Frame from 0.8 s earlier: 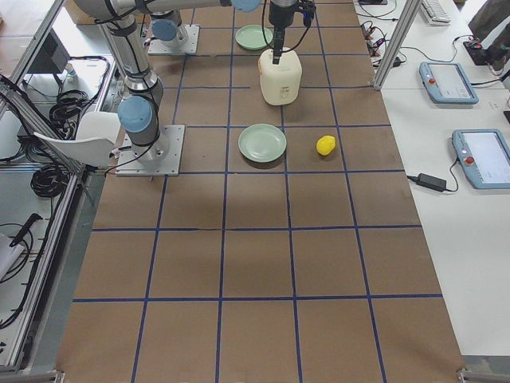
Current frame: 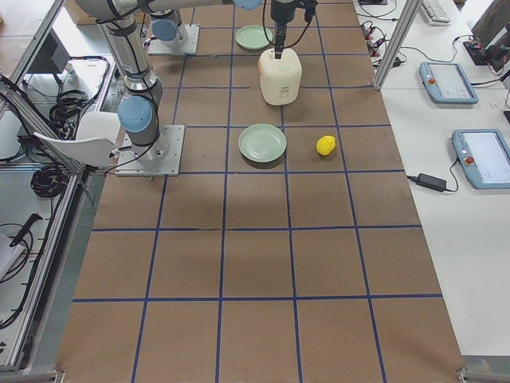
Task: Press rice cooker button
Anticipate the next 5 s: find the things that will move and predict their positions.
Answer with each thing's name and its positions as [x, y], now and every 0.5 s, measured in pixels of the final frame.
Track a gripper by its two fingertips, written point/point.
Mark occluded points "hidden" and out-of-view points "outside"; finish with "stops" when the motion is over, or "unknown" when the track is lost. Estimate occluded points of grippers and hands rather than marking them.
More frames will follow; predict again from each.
cream rice cooker lid: [280, 62] [280, 62] [280, 62] [280, 62] [280, 62] [280, 62] [280, 62] [280, 62] [280, 62] [279, 49] [277, 33]
black robot gripper: [277, 58]/[280, 58] [282, 56]/[284, 56] [285, 56]/[287, 56] [286, 60]/[289, 60] [287, 64]/[289, 64] [287, 67]/[289, 67] [287, 68]/[289, 68] [287, 68]/[289, 68] [287, 67]/[289, 67] [289, 55]/[292, 55] [292, 42]/[294, 42]

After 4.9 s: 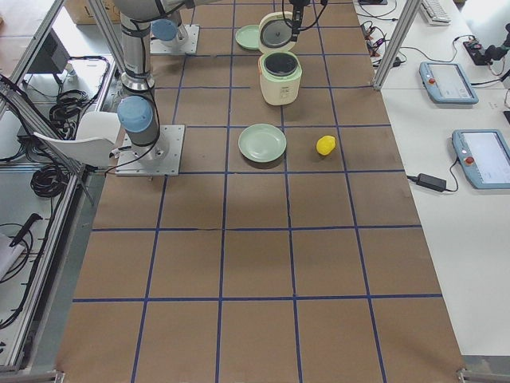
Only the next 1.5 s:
black robot gripper: [292, 41]/[295, 41] [290, 48]/[293, 48] [288, 55]/[291, 55] [287, 60]/[289, 60]

